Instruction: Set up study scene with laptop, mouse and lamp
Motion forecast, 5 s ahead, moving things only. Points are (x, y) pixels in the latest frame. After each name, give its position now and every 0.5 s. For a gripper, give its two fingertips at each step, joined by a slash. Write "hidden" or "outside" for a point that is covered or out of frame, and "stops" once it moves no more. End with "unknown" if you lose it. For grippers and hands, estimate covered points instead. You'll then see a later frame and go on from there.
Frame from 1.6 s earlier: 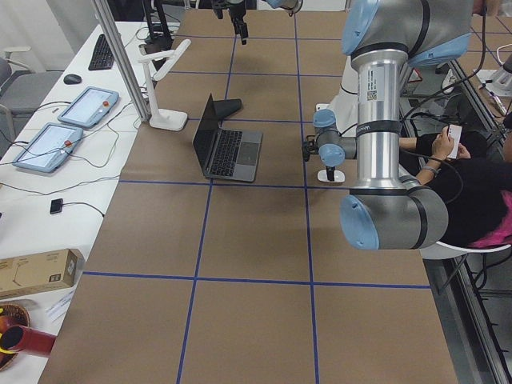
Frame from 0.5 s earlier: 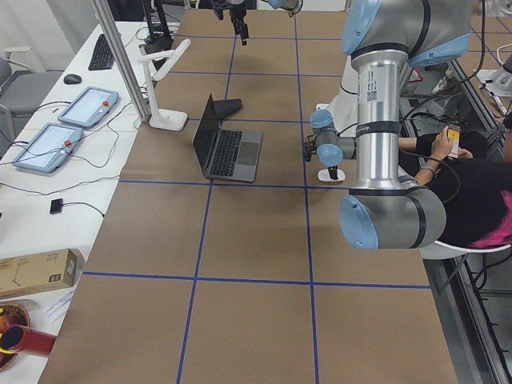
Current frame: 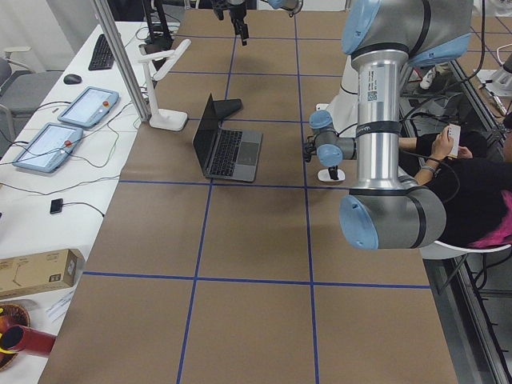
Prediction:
white computer mouse: (331, 175) (331, 175) (331, 175) (331, 175) (331, 173) (331, 173) (331, 172) (326, 169) (316, 163) (305, 156) (294, 143)
robot's left gripper: (336, 179)/(336, 163) (336, 180)/(336, 164) (335, 181)/(336, 165) (334, 181)/(335, 167) (333, 179)/(334, 166) (333, 178)/(333, 167) (333, 178)/(333, 167) (331, 176)/(331, 165) (320, 171)/(320, 160) (306, 161)/(305, 150) (295, 151)/(295, 140)

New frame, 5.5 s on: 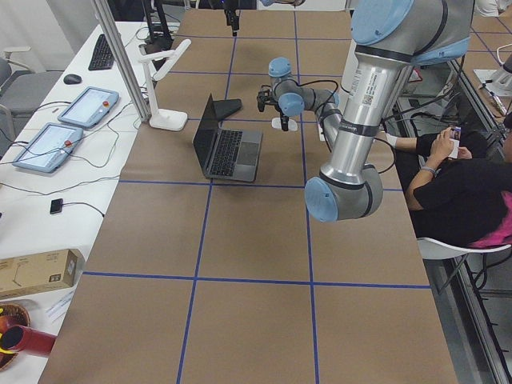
white computer mouse: (284, 124) (276, 110) (265, 98) (247, 93) (234, 94) (230, 95) (225, 97) (223, 97) (222, 101) (222, 105) (222, 109)
robot's left gripper: (286, 130)/(286, 120) (277, 115)/(278, 105) (268, 102)/(268, 92) (247, 99)/(247, 89) (235, 100)/(234, 90) (232, 101)/(231, 92) (227, 102)/(227, 93) (225, 103)/(225, 94) (224, 103)/(224, 92) (225, 107)/(226, 93) (241, 110)/(242, 96)
robot's right gripper: (234, 35)/(229, 25) (232, 30)/(228, 20) (230, 30)/(226, 20) (229, 30)/(225, 20) (229, 29)/(225, 20) (228, 29)/(225, 19) (228, 28)/(224, 19) (228, 28)/(224, 19) (228, 28)/(224, 18) (226, 24)/(223, 15) (223, 16)/(219, 7)

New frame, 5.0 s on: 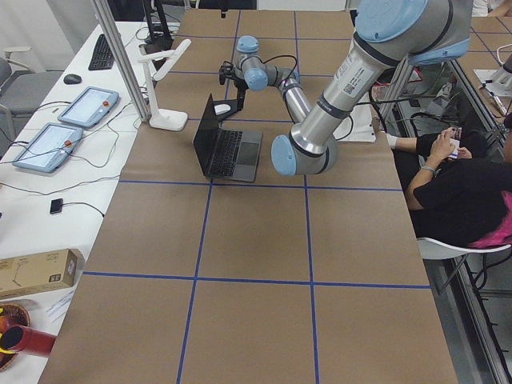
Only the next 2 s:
robot's left gripper: (240, 110)/(241, 96) (251, 123)/(256, 108) (241, 157)/(250, 142) (216, 205)/(228, 184) (215, 241)/(225, 215)
robot's right gripper: (223, 16)/(219, 7) (226, 12)/(224, 3) (236, 3)/outside outside outside

